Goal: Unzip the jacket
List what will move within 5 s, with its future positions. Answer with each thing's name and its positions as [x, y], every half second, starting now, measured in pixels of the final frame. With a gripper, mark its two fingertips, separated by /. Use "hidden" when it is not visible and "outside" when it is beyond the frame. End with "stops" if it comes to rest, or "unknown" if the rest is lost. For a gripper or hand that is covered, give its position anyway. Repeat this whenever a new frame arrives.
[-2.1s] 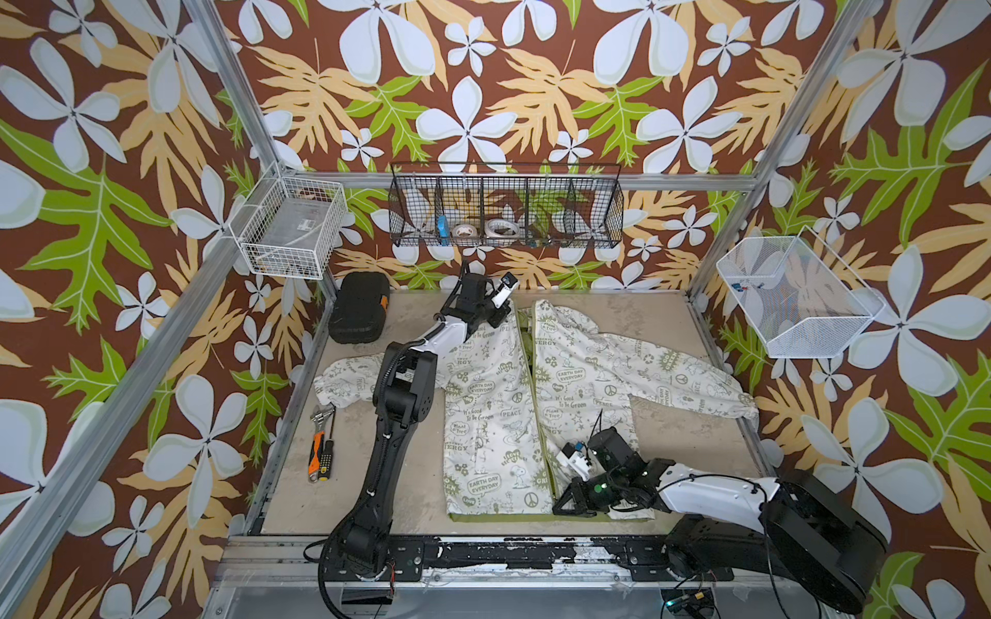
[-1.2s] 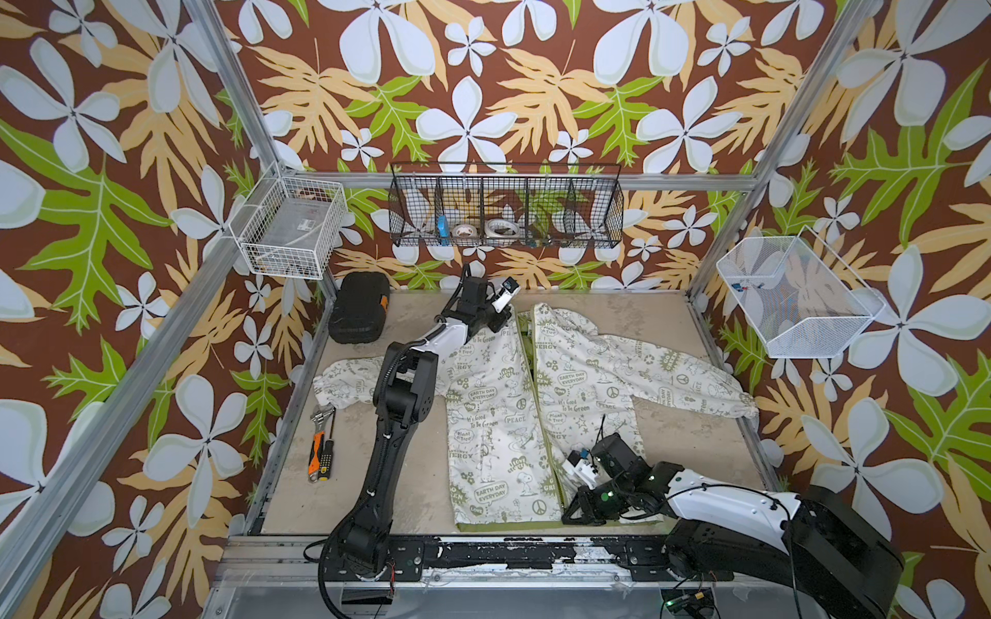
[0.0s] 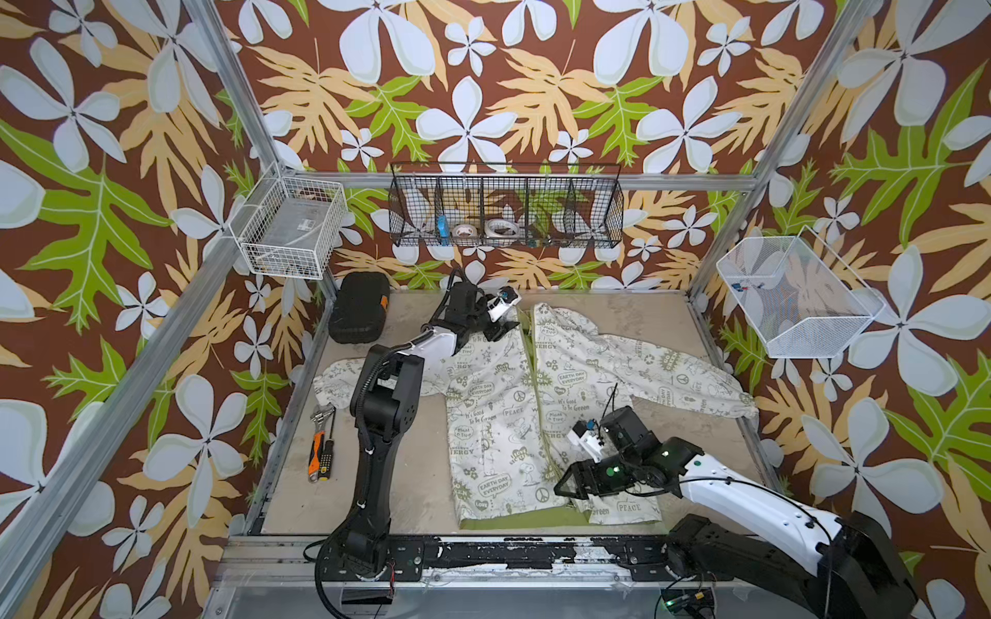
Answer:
robot's left gripper: [506, 304]/[518, 323] [453, 266]/[489, 280] [427, 346]/[461, 341] [436, 392]/[468, 387] stops
robot's right gripper: [556, 491]/[576, 490] [546, 438]/[565, 435] [529, 410]/[543, 407] [526, 422]/[535, 420] [526, 432]/[533, 430] [530, 428]/[531, 427] [528, 459]/[538, 457] [532, 457]/[533, 457] [538, 468]/[545, 468] [535, 488]/[542, 486] [554, 498]/[555, 497]

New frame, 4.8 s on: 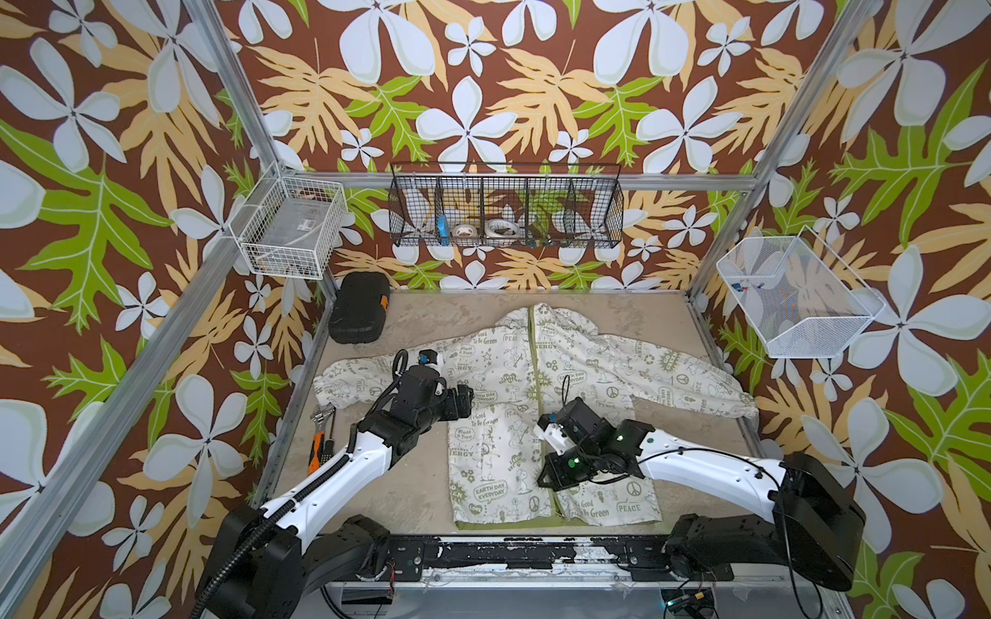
robot's left gripper: [440, 395]/[472, 392] [440, 379]/[476, 379] [476, 324]/[509, 331] [486, 338]/[513, 346] [494, 295]/[524, 309] [488, 297]/[516, 313] [474, 287]/[500, 305] [502, 282]/[523, 306] [515, 287]/[521, 293] [506, 269]/[516, 276] [477, 270]/[500, 281]
robot's right gripper: [539, 484]/[540, 484] [553, 447]/[577, 446] [570, 326]/[580, 328] [568, 371]/[575, 372] [579, 304]/[598, 310] [566, 317]/[569, 318] [551, 286]/[551, 286] [529, 290]/[530, 289] [523, 298]/[529, 296] [544, 308]/[556, 308] [554, 287]/[565, 289]

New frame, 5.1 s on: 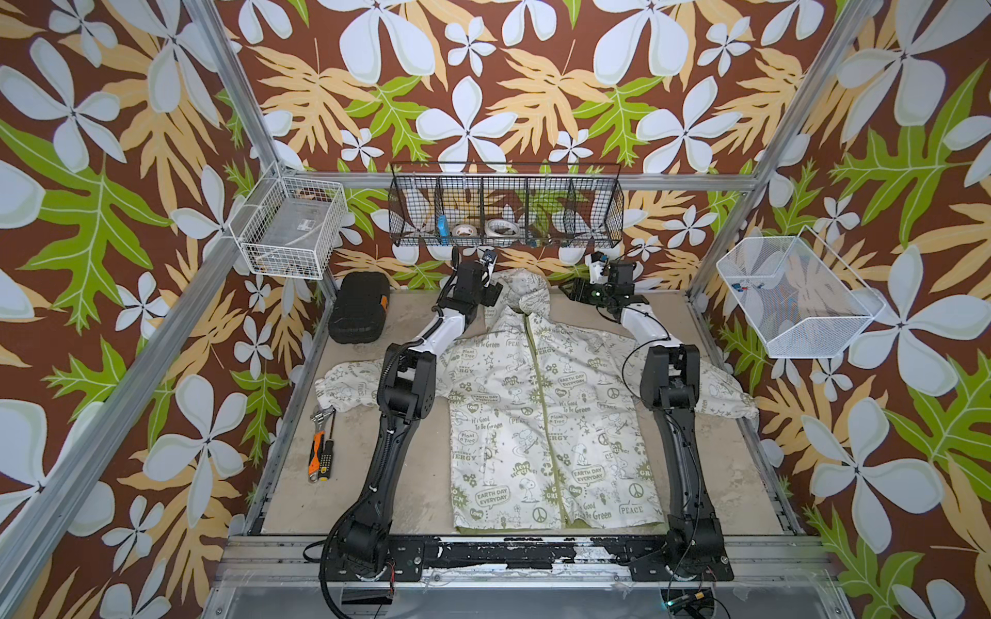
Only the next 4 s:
robot's left gripper: [475, 273]/[499, 284] [483, 291]/[505, 300] [462, 294]/[482, 296] [433, 284]/[466, 287] [370, 316]/[411, 309] [322, 377]/[361, 352] [314, 401]/[349, 371] [343, 403]/[380, 383] [362, 386]/[402, 377]
robot's right gripper: [557, 286]/[569, 288] [531, 290]/[542, 293] [564, 298]/[568, 300] [580, 297]/[594, 302] [616, 341]/[635, 344] [656, 388]/[685, 396] [641, 383]/[668, 386] [636, 376]/[677, 379] [636, 376]/[677, 379]

